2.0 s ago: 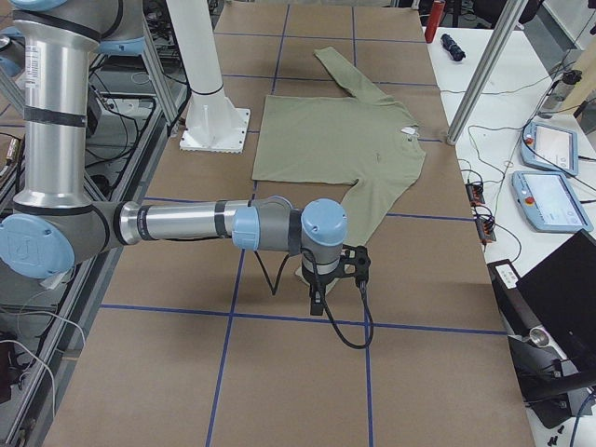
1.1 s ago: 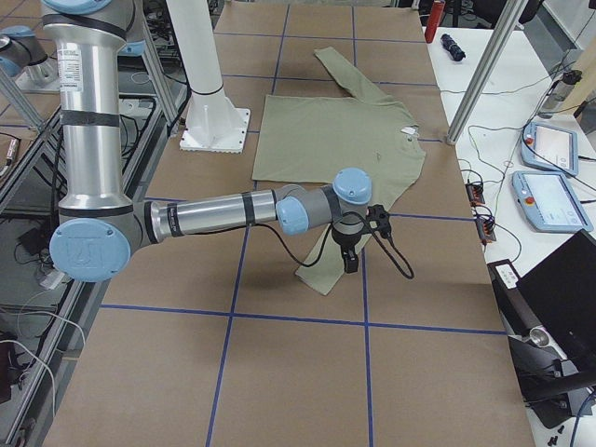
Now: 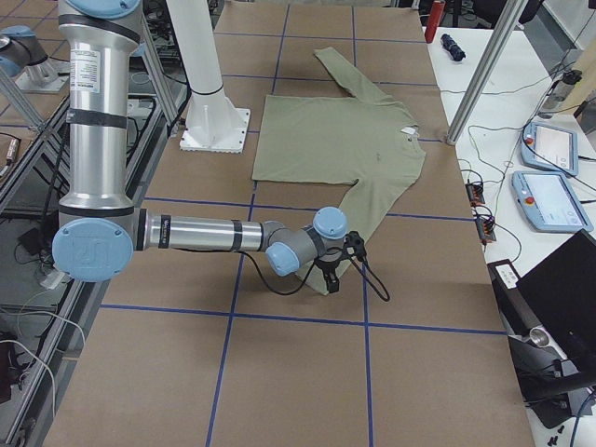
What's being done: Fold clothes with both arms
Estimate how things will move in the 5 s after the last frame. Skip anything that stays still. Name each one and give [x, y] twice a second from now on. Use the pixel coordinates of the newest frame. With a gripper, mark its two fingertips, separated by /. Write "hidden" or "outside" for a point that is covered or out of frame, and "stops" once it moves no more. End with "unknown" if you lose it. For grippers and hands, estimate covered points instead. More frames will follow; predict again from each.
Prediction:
robot's right gripper: [321, 263]/[330, 288] [319, 266]/[328, 291] [317, 268]/[325, 293] [315, 270]/[323, 295] [316, 277]/[320, 291] [318, 282]/[319, 283] [323, 264]/[323, 265] [342, 221]/[342, 222] [357, 167]/[357, 168] [379, 115]/[379, 116] [385, 79]/[385, 79]

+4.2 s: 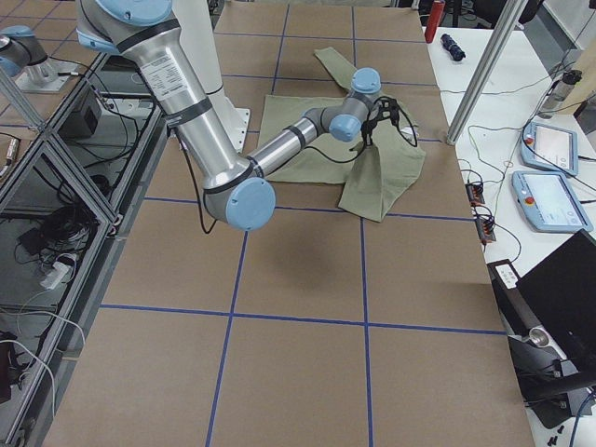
robot's left gripper: outside outside outside outside outside outside outside outside/[354, 1] [348, 12]/[347, 19] [332, 32]/[334, 39] [326, 38]/[330, 45]
robot's right gripper: [366, 144]/[366, 145] [386, 99]/[386, 100] [375, 72]/[376, 73] [358, 68]/[358, 69] [362, 81]/[362, 82] [362, 80]/[362, 80] [357, 63]/[359, 71] [359, 59]/[359, 76] [363, 87]/[362, 103] [364, 128]/[366, 145] [358, 165]/[363, 184]

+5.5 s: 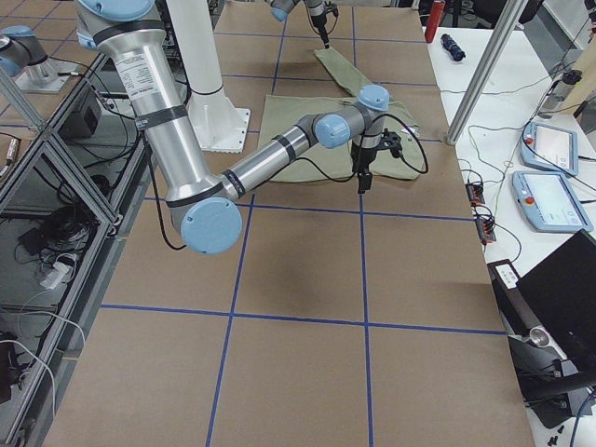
robot's left gripper: [324, 41]/[327, 50] [322, 46]/[325, 55] [322, 49]/[324, 56] [323, 53]/[323, 54] [324, 55]/[324, 56] [345, 67]/[346, 68] [368, 75]/[369, 75] [361, 100]/[362, 100] [358, 122]/[358, 123] [341, 140]/[346, 142] [337, 137]/[345, 142]
robot's right gripper: [355, 173]/[361, 193] [355, 173]/[361, 193] [355, 171]/[361, 191] [354, 172]/[360, 191] [349, 178]/[355, 199] [341, 198]/[347, 219] [337, 207]/[343, 229] [336, 208]/[342, 231] [337, 208]/[343, 230] [337, 207]/[343, 229] [337, 201]/[343, 223]

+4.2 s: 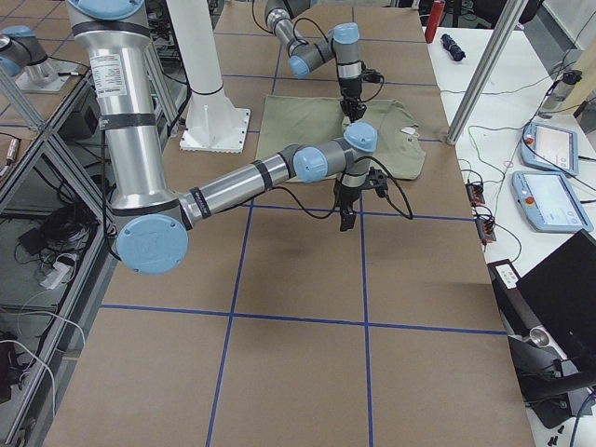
robot's left gripper: [354, 130]/[355, 130] [337, 142]/[345, 145] [336, 128]/[343, 134] [324, 93]/[326, 101] [318, 76]/[316, 85] [318, 69]/[316, 78] stops
robot's right gripper: [337, 208]/[343, 230] [338, 206]/[343, 228] [338, 195]/[344, 217] [328, 177]/[328, 198] [299, 160]/[296, 179] [276, 156]/[272, 174] [269, 161]/[265, 178] [263, 166]/[259, 182] [261, 168]/[258, 182] stops

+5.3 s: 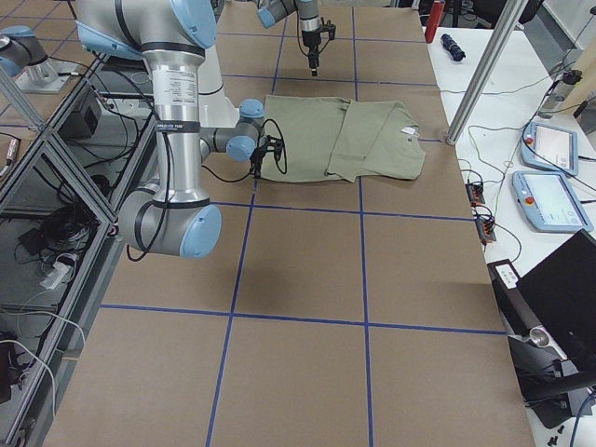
olive green long-sleeved shirt: [336, 139] [337, 138] [337, 138] [337, 138] [337, 138] [337, 138] [338, 138] [338, 138] [335, 137] [332, 136] [324, 134]
robot's left gripper: [317, 68]/[315, 77] [316, 70]/[315, 79] [297, 80]/[298, 89] [270, 92]/[272, 102] [267, 93]/[269, 104] [268, 95]/[270, 105] [269, 97]/[271, 104] [270, 99]/[271, 102] [270, 99]/[270, 100] [267, 93]/[267, 93] [248, 84]/[248, 84]
robot's right gripper: [258, 176]/[258, 178] [258, 173]/[258, 173] [260, 164]/[260, 165] [261, 161]/[261, 161] [261, 160]/[261, 160] [262, 160]/[261, 161] [262, 160]/[262, 161] [263, 161]/[263, 161] [264, 162]/[264, 162] [259, 160]/[259, 160] [236, 144]/[235, 144]

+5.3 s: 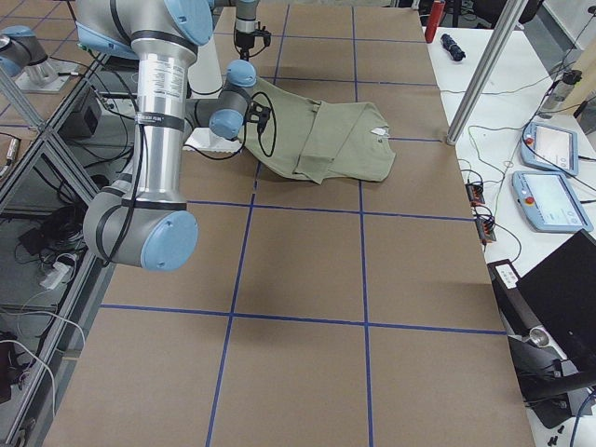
olive green long-sleeved shirt: [315, 133] [327, 138] [337, 140] [344, 140] [349, 140] stops
robot's left gripper: [245, 78]/[245, 79] [281, 72]/[281, 73] [321, 71]/[322, 71] [348, 78]/[348, 79] [365, 89]/[365, 89] [370, 91]/[370, 92] [375, 93]/[376, 93] [379, 91]/[379, 92] [379, 92]/[380, 92] [377, 86]/[383, 93] [375, 81]/[381, 89]
robot's right gripper: [234, 138]/[234, 139] [281, 133]/[281, 134] [334, 133]/[334, 133] [370, 140]/[370, 141] [385, 158]/[385, 159] [388, 162]/[387, 163] [393, 161]/[393, 162] [396, 165]/[395, 166] [396, 164]/[396, 165] [395, 155]/[390, 172] [352, 159]/[348, 179]

